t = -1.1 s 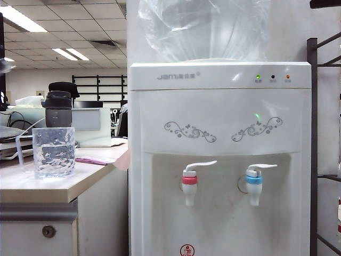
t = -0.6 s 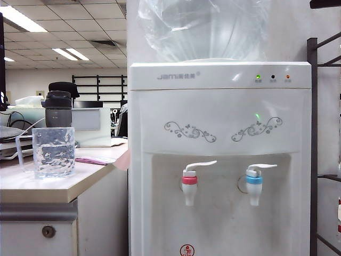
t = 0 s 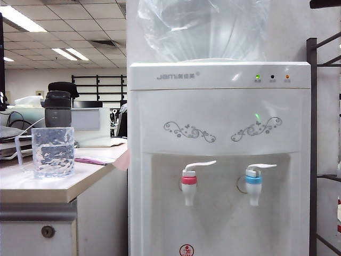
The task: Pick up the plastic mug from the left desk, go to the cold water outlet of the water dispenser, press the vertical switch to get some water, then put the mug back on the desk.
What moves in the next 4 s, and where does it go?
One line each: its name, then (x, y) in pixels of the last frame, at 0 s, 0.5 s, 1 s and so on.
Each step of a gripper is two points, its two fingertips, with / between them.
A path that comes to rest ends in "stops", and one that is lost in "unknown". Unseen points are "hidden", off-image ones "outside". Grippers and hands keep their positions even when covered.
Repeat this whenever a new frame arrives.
robot's right gripper: (310, 9)/(310, 9) (310, 10)/(310, 10) (310, 9)/(311, 10) (310, 9)/(310, 9) (313, 7)/(314, 7) outside outside outside outside

